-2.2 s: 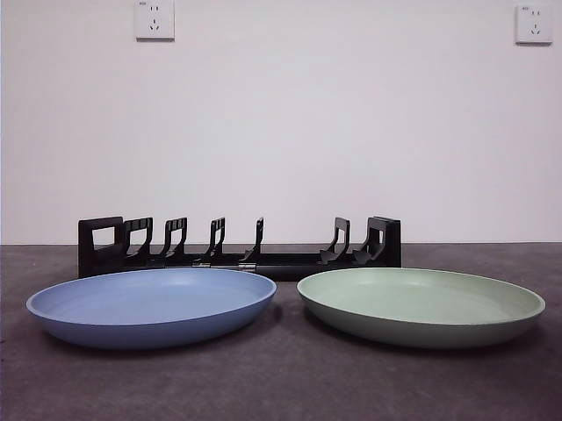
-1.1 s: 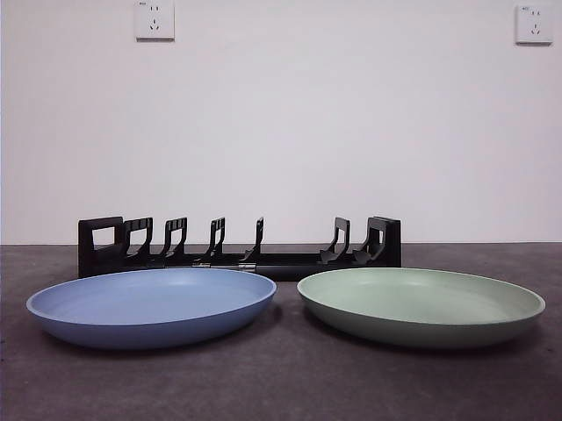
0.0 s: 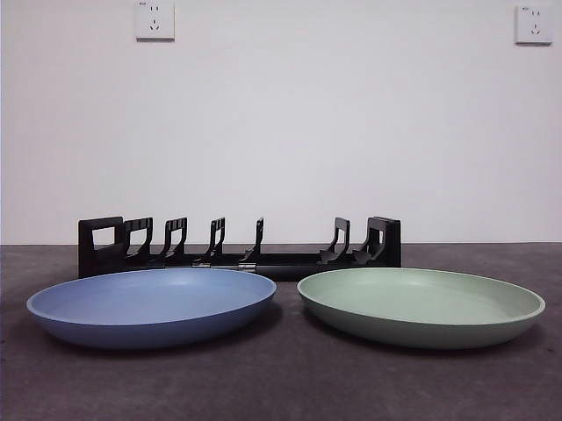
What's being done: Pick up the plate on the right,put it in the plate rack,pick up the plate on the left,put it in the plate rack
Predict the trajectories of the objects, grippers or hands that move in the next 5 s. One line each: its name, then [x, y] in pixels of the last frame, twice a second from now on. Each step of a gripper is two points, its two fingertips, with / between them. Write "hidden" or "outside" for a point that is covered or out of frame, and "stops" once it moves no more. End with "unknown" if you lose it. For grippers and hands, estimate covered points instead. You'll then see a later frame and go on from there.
green plate: [421, 306] [421, 306] [421, 306] [421, 306] [421, 306] [420, 306] [413, 305] [404, 255] [380, 134] [332, 24] [260, 17]
right gripper: outside outside outside [496, 159]/[560, 181] [485, 263]/[560, 285] [484, 292]/[542, 309] [489, 297]/[509, 303] [487, 245]/[492, 249] [464, 129]/[469, 134] [428, 32]/[432, 38] [359, 39]/[363, 46]

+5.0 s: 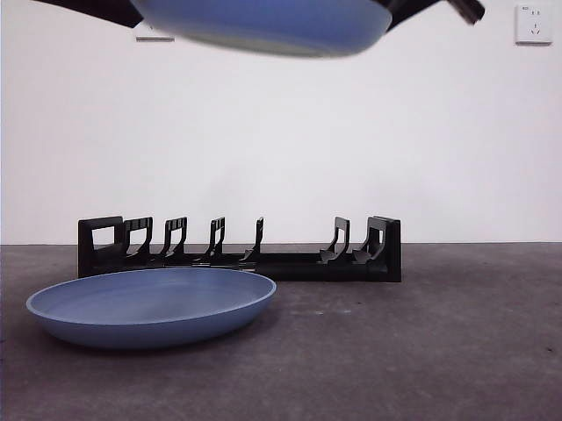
green plate: [261, 17] [235, 14] [232, 15] [213, 19] [182, 29] [172, 55] [166, 97] [158, 173] [158, 194] [162, 200] [162, 200]
left gripper: [139, 23]/[149, 0] [132, 31]/[142, 0] [136, 20]/[140, 3] [137, 24]/[139, 17] [137, 26]/[137, 19] [159, 36]/[156, 31] [178, 66]/[173, 62] [172, 148]/[169, 144] [175, 167]/[166, 166] [182, 156]/[153, 164] [170, 89]/[142, 102]
right gripper: [360, 39]/[364, 46] [331, 43]/[335, 50] [329, 43]/[335, 52] [303, 18]/[319, 49] outside outside outside [364, 16]/[411, 57] [354, 46]/[401, 85] [352, 46]/[398, 84] [339, 44]/[385, 81]

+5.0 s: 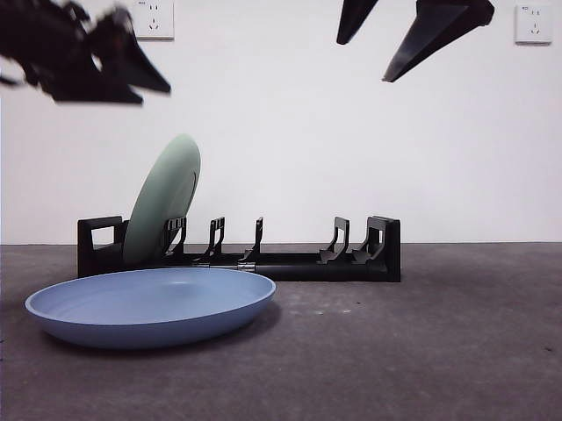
blue plate: [151, 307] [151, 307] [151, 307] [151, 307] [150, 307] [159, 276] [228, 109] [265, 13] [191, 33] [179, 12] [178, 10]
left gripper: [170, 89]/[142, 102] outside outside outside outside outside outside outside outside outside [36, 3]/[42, 0]
right gripper: [341, 44]/[386, 81] [311, 60]/[355, 93] [269, 209]/[316, 229] [240, 273]/[286, 287] [245, 285]/[273, 294] [263, 267]/[270, 269] [327, 111]/[333, 115] [370, 53]/[377, 61] [312, 84]/[318, 93] [289, 66]/[296, 75] [291, 62]/[297, 71]

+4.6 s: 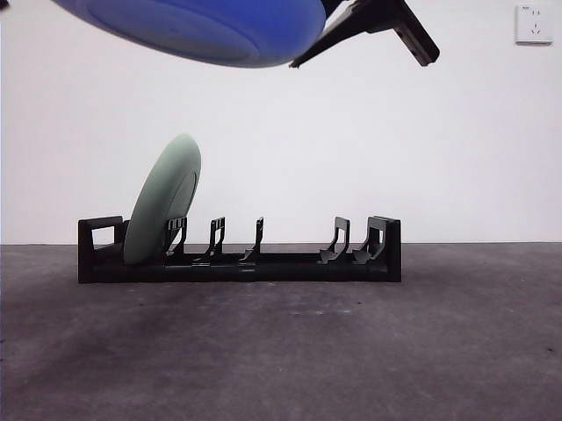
blue plate: [177, 4] [179, 12] [177, 14] [212, 13] [252, 34] [264, 98] [251, 175] [245, 197] [248, 202] stops
left gripper: [7, 6]/[18, 0] [44, 2]/[49, 0] outside outside outside [282, 57]/[277, 55] [272, 145]/[268, 143] [267, 172]/[263, 169] [276, 147]/[261, 151] outside outside

